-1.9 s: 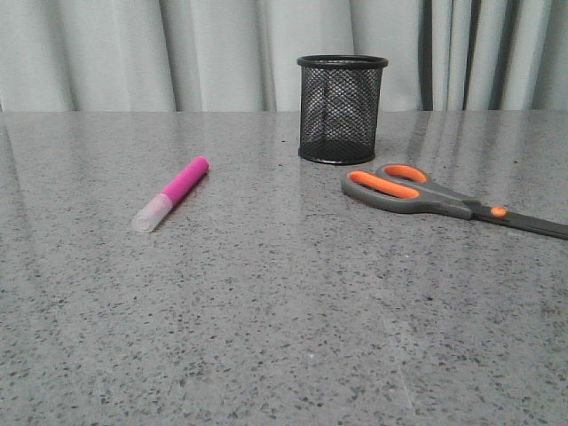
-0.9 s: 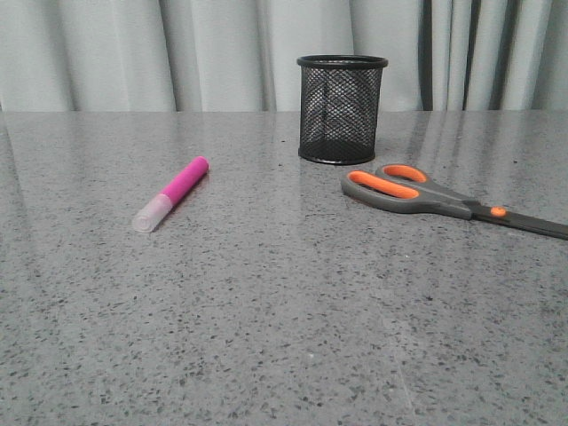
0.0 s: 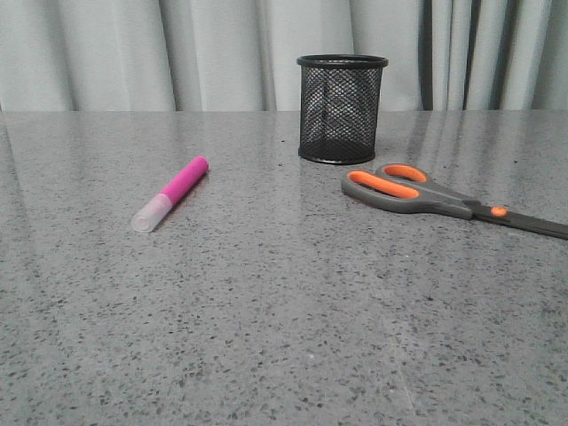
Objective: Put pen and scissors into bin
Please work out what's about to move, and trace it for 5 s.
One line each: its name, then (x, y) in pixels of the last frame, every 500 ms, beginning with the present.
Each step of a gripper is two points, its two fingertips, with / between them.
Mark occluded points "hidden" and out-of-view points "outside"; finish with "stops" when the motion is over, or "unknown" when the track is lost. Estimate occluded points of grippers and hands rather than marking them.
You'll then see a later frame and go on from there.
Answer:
pink pen with clear cap: (171, 193) (171, 193) (171, 193) (171, 193) (171, 193) (171, 193) (171, 193) hidden hidden (340, 2) (367, 35)
robot's left gripper: outside outside outside outside (75, 91)/(114, 78) (172, 169)/(210, 172) (167, 188)/(201, 196) (177, 193)/(184, 195) outside outside (392, 22)/(401, 22)

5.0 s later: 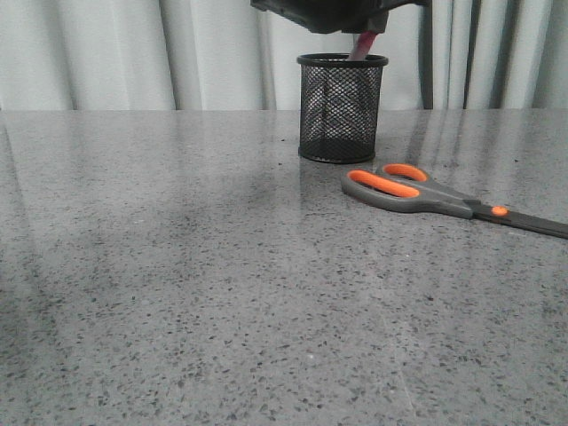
pink pen with clear cap: (367, 35) (326, 94) (333, 94) (341, 95) stops
gray and orange scissors: (451, 201) (451, 201) (451, 201) (451, 201) (451, 201) (451, 201) (451, 201) (448, 201) (471, 57) (456, 6) (388, 3)
robot's left gripper: (392, 22)/(401, 22) (376, 15)/(421, 13) outside outside outside stops
robot's right gripper: outside outside outside outside (492, 141)/(521, 129) (441, 183)/(461, 165) (437, 217)/(456, 199) (444, 212)/(453, 203) (436, 45)/(452, 40) outside outside

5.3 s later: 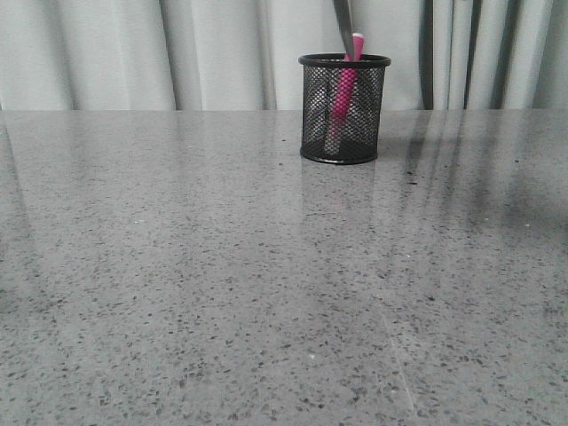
pink pen with clear cap: (343, 95) (340, 96) (339, 96) (337, 96) (332, 96) stops
gray and orange scissors: (341, 3) (337, 33) (343, 52) (343, 62) (343, 67) stops
robot's right gripper: outside (318, 15)/(336, 13) (325, 35)/(344, 32) (320, 37)/(346, 34) outside outside stops

